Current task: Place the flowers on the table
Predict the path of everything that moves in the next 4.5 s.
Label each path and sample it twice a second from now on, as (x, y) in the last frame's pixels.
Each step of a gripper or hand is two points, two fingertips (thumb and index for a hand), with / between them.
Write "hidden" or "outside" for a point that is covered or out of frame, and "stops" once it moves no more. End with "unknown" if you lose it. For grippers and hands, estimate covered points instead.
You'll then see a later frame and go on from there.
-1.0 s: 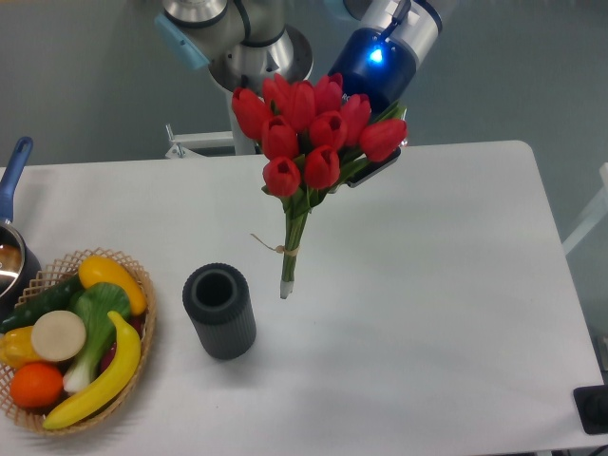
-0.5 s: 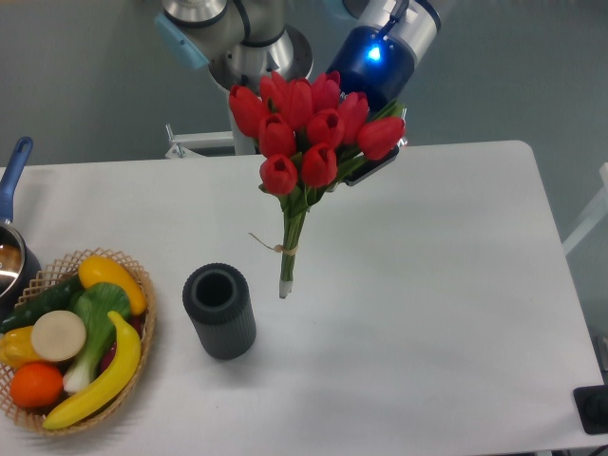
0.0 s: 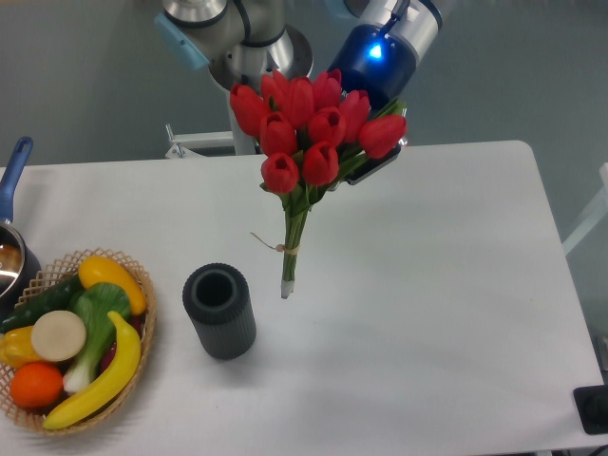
red tulip bouquet: (309, 155) (314, 160) (351, 183) (378, 209) (389, 237) (407, 244) (408, 258) (405, 276) (402, 293) (408, 302)
dark grey ribbed vase: (219, 311) (219, 311) (219, 311) (219, 311) (219, 311) (218, 307) (215, 310) (213, 333) (211, 356) (211, 361)
human hand: outside outside outside outside (172, 404)/(254, 360) (180, 356)/(249, 328) (192, 330)/(252, 305) outside outside outside
gripper: (309, 206)/(279, 188) (311, 208)/(281, 191) (360, 223)/(329, 213) (395, 237)/(367, 232) (401, 240)/(376, 238) (420, 235)/(398, 233) (420, 241)/(399, 239) (410, 259)/(389, 257) (416, 266)/(390, 262) (452, 268)/(399, 263)

